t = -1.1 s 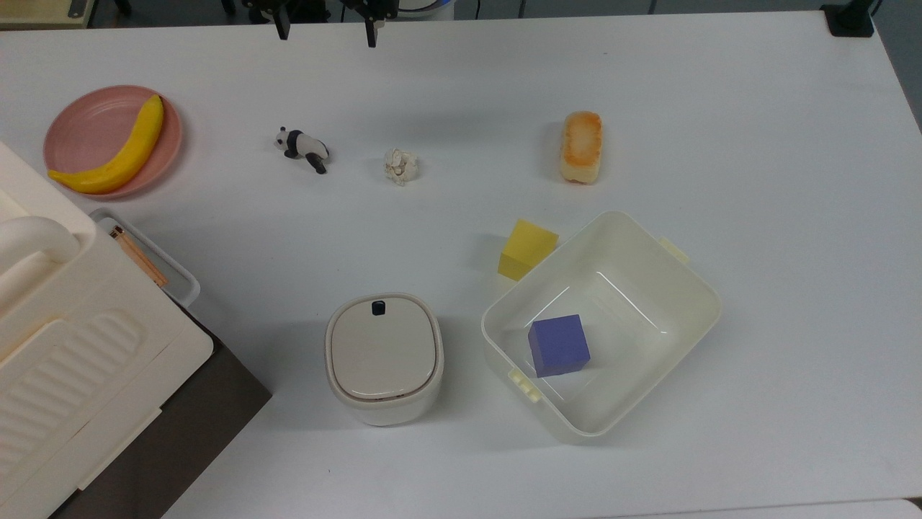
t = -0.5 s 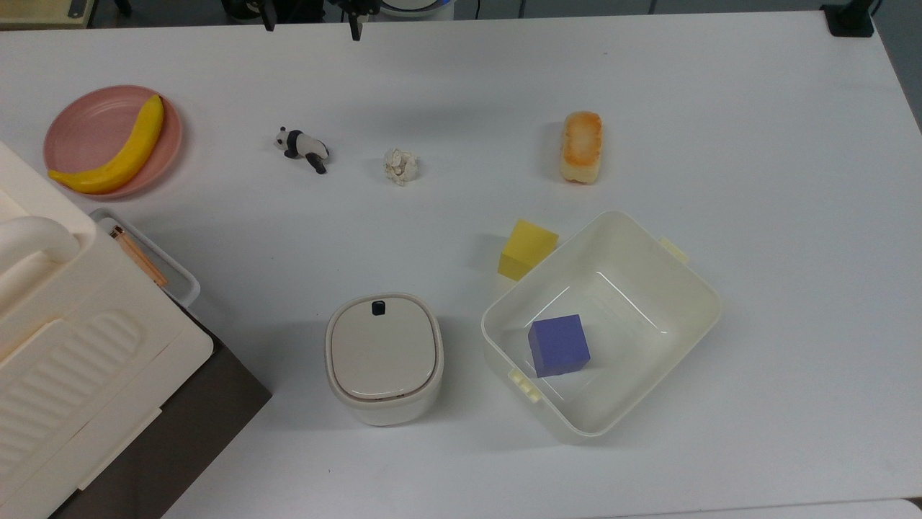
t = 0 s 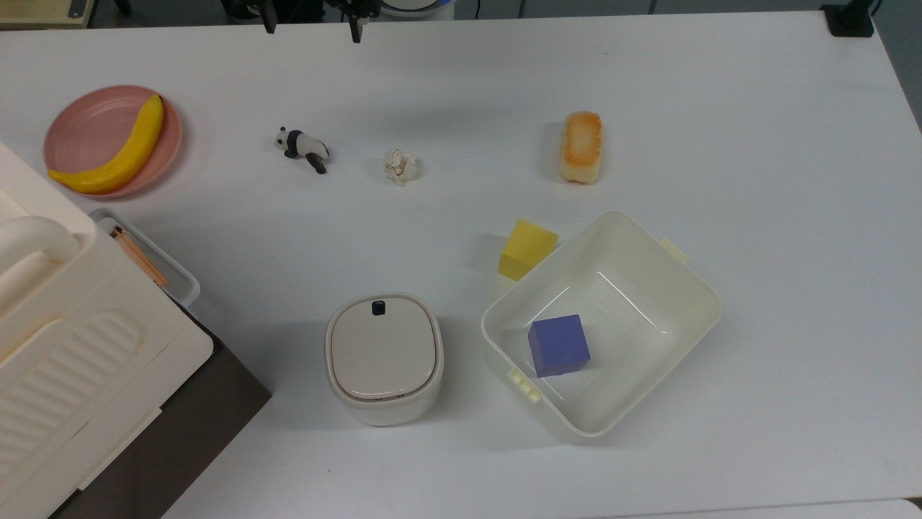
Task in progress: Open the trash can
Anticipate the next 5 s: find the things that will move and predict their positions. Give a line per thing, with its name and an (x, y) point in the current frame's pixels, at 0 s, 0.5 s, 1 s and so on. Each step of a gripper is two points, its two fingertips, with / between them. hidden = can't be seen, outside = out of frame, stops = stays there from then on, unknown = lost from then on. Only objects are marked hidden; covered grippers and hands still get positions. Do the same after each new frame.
gripper: (279, 33)/(356, 42) (307, 46)/(349, 50) (333, 66)/(333, 66) (334, 178)/(335, 178) (385, 270)/(386, 270) (395, 317)/(396, 317) (378, 317)/(379, 317) (335, 213)/(336, 213) (331, 123)/(332, 123) (334, 86)/(344, 86) (295, 78)/(369, 79)

